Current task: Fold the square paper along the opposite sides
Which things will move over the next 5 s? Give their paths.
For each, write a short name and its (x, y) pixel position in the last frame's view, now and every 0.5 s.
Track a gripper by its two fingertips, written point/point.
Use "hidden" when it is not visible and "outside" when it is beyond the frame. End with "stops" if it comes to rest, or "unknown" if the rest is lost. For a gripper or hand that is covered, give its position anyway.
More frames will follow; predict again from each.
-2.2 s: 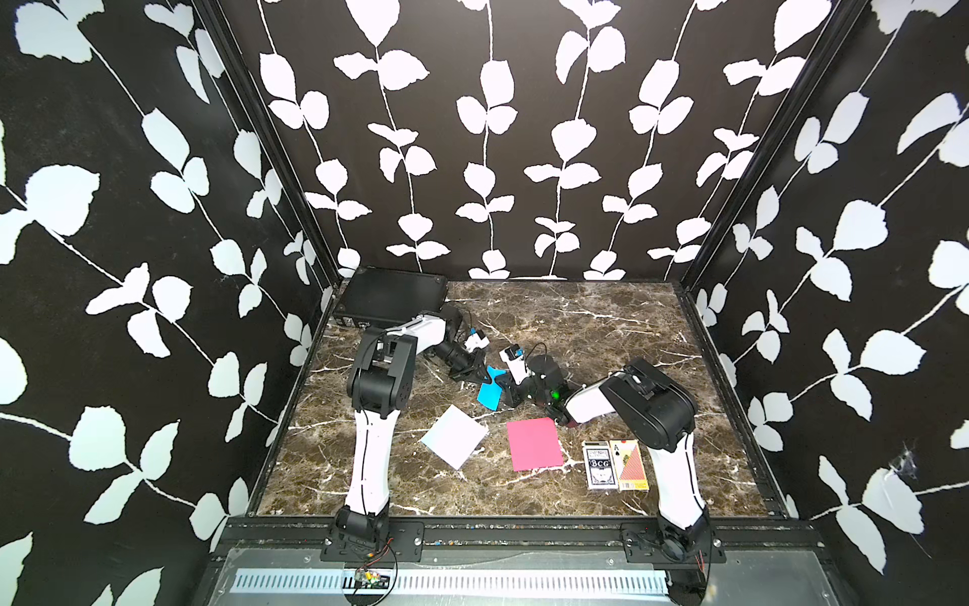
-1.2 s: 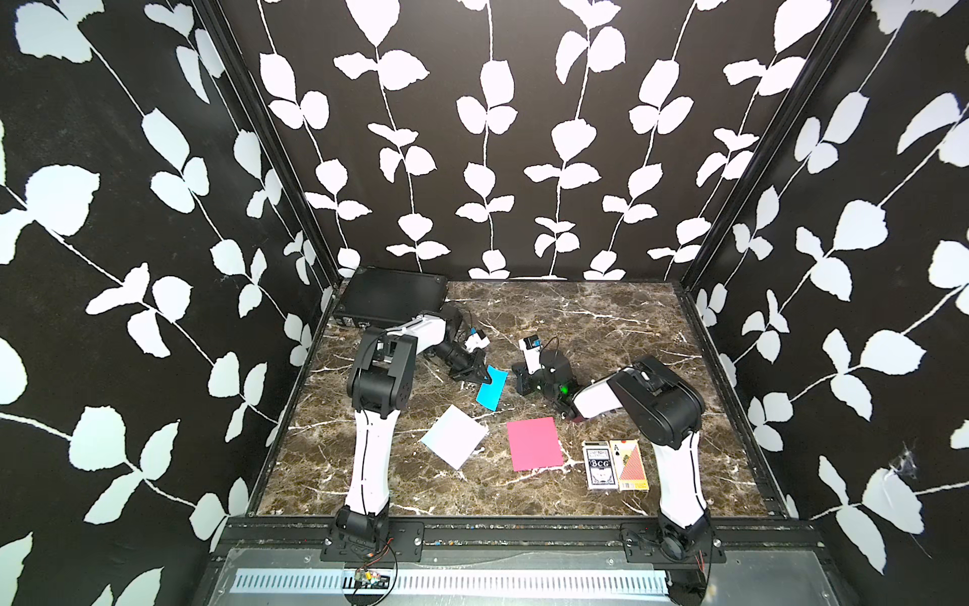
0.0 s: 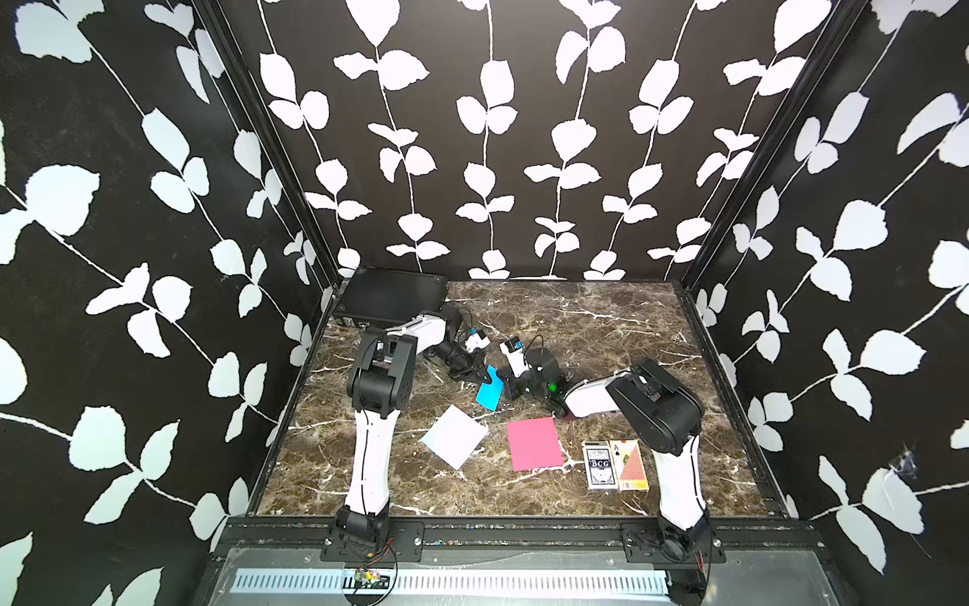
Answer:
robot's right gripper: (498, 372)/(498, 372) (516, 373)/(517, 372) (517, 391)/(517, 391) (511, 391)/(511, 391) (505, 392)/(506, 392) (505, 393)/(506, 393) (507, 395)/(507, 395) (497, 385)/(498, 384) (501, 394)/(501, 393) (511, 402)/(511, 402) (496, 394)/(496, 394)

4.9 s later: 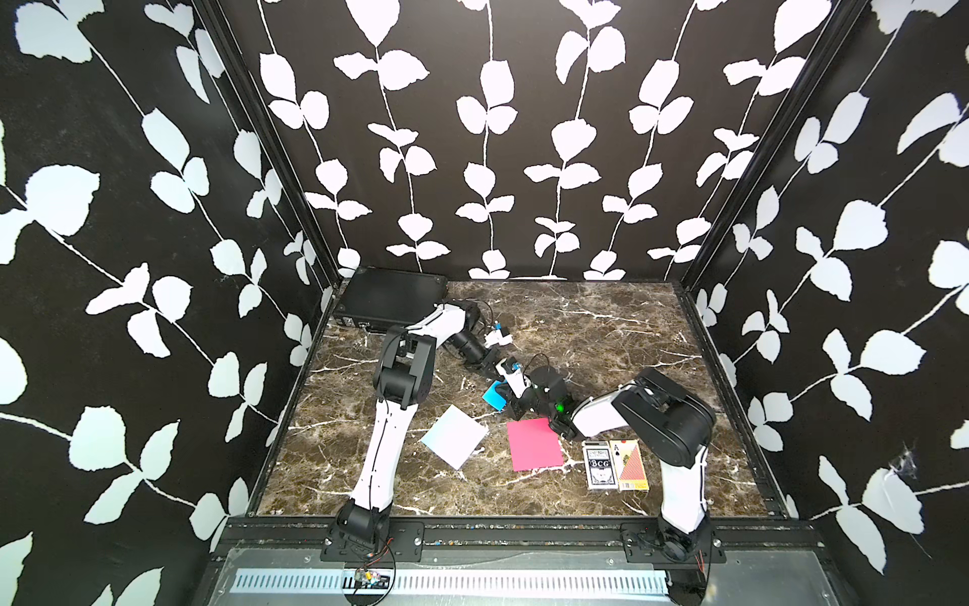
blue folded paper: (504, 388) (504, 388) (504, 388) (503, 388) (501, 386) (501, 386) (507, 372) (523, 333) (525, 324) stops
robot's left gripper: (502, 380)/(503, 380) (501, 379)/(501, 379) (500, 379)/(501, 379) (500, 379)/(501, 379) (499, 377)/(500, 377) (499, 377)/(500, 377) (503, 371)/(504, 371) (520, 319)/(521, 319) stops
robot's right gripper: (495, 390)/(496, 389) (497, 401)/(498, 401) (500, 406)/(500, 406) (500, 413)/(501, 412) (512, 372)/(513, 371) (517, 370)/(518, 370) (533, 363)/(535, 363) (533, 353)/(540, 359) (532, 349)/(536, 356) (535, 344)/(539, 350) (539, 340)/(543, 346)

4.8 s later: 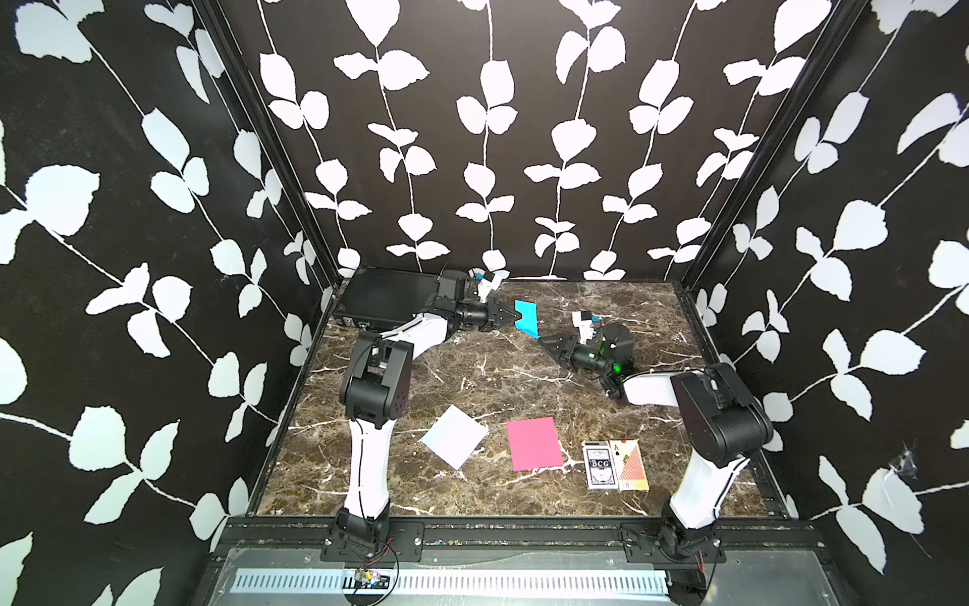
robot's left gripper: (521, 317)/(522, 316) (519, 313)/(520, 313) (520, 309)/(521, 309) (521, 309)/(521, 309) (518, 314)/(520, 313) (490, 326)/(502, 323) (481, 345)/(496, 342) (482, 343)/(497, 341) (481, 344)/(496, 342) (488, 351)/(503, 350) (486, 351)/(501, 350)
robot's right gripper: (539, 340)/(543, 346) (540, 341)/(544, 348) (539, 339)/(543, 346) (534, 333)/(535, 337) (535, 337)/(535, 337) (535, 337)/(536, 337) (532, 341)/(533, 341) (532, 348)/(537, 351) (538, 347)/(547, 350) (532, 424)/(548, 415) (526, 423)/(545, 414)

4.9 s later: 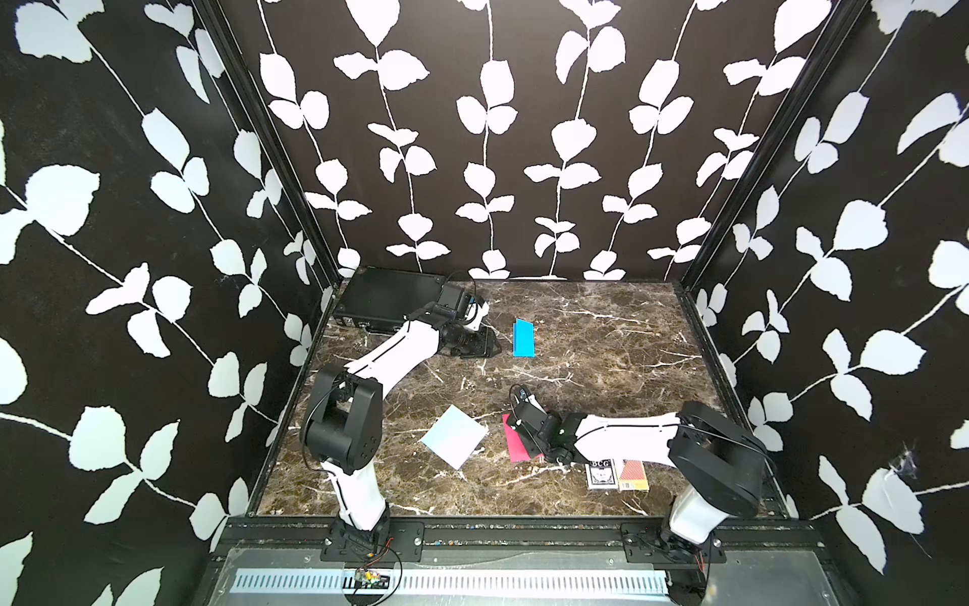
pink square paper: (530, 435) (532, 427) (534, 419) (535, 411) (531, 409) (529, 407) (528, 390) (527, 365) (530, 366) (531, 367) (521, 354)
robot's left gripper: (486, 351)/(501, 350) (486, 352)/(501, 351) (486, 375)/(507, 373) (506, 400)/(526, 396) (512, 399)/(528, 395) (515, 400)/(521, 399) (516, 364)/(518, 362) (520, 356)/(522, 355) (520, 356)/(522, 356) (506, 352)/(518, 348) (506, 348)/(517, 340)
robot's right gripper: (527, 429)/(546, 419) (531, 408)/(550, 402) (539, 391)/(561, 390) (543, 403)/(558, 407) (530, 400)/(543, 403) (530, 400)/(543, 403) (538, 376)/(549, 382) (529, 357)/(532, 367) (530, 353)/(533, 360) (534, 353)/(534, 353) (525, 338)/(525, 338)

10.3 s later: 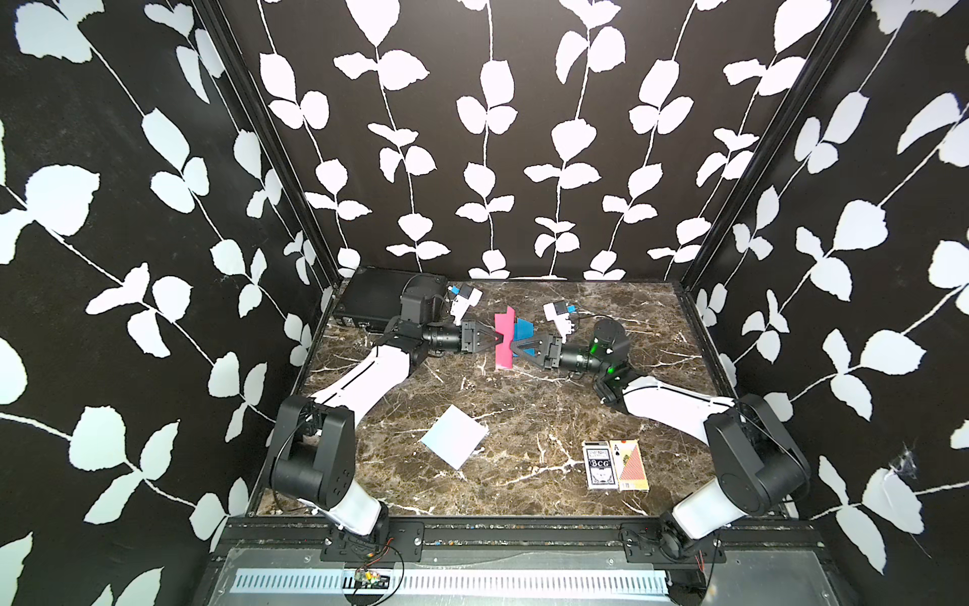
robot's left gripper: (502, 339)/(503, 339) (502, 339)/(502, 339) (502, 340)/(502, 340) (501, 340)/(502, 339) (501, 340)/(502, 339) (501, 339)/(502, 338) (501, 336)/(501, 336) (501, 337)/(501, 337) (501, 338)/(501, 338) (472, 328)/(480, 326) (482, 329)/(495, 328)
robot's right gripper: (510, 346)/(514, 350) (504, 347)/(507, 352) (502, 349)/(504, 353) (500, 346)/(502, 350) (498, 348)/(500, 351) (500, 348)/(500, 350) (497, 351)/(498, 354) stops

